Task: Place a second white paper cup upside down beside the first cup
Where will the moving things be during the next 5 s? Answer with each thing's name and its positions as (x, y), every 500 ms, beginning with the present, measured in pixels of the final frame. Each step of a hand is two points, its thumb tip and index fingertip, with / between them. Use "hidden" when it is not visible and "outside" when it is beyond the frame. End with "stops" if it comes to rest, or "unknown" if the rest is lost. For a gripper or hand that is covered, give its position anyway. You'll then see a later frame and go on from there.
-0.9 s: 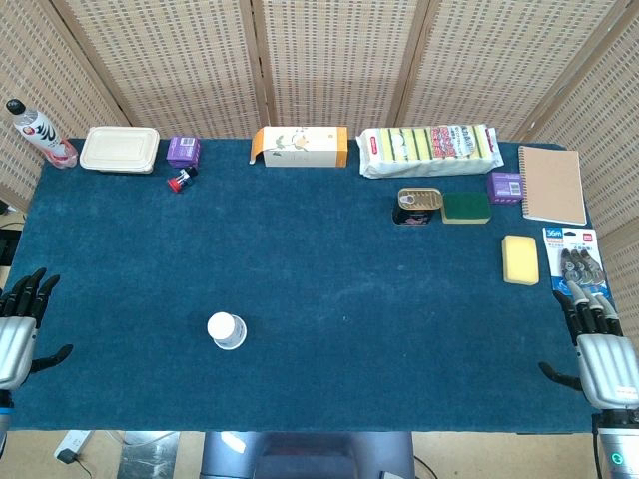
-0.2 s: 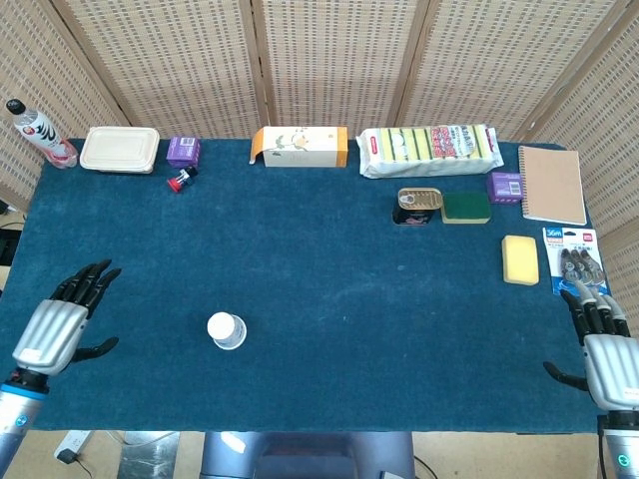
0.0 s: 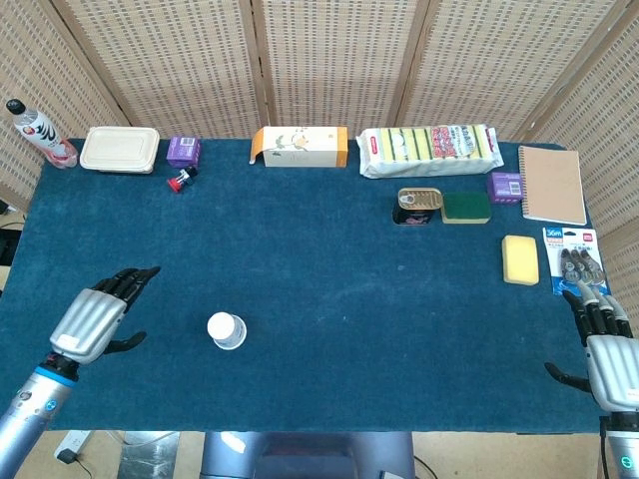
white paper cup: (226, 329) (226, 329) (226, 329) (226, 329) (226, 328) (220, 317) (207, 306) (192, 315) (188, 319) (194, 318) (198, 318)
left robot hand: (146, 333)/(160, 267) (189, 340)/(216, 287) (219, 348)/(247, 295) (220, 345)/(241, 303) (219, 341)/(236, 305) (211, 331)/(227, 296) (196, 321)/(211, 286) (182, 328)/(195, 294) (180, 331)/(192, 298) (187, 330)/(200, 297) (191, 332)/(207, 287)
right robot hand: (545, 363)/(563, 290) (547, 362)/(567, 289) (553, 361)/(577, 287) stops

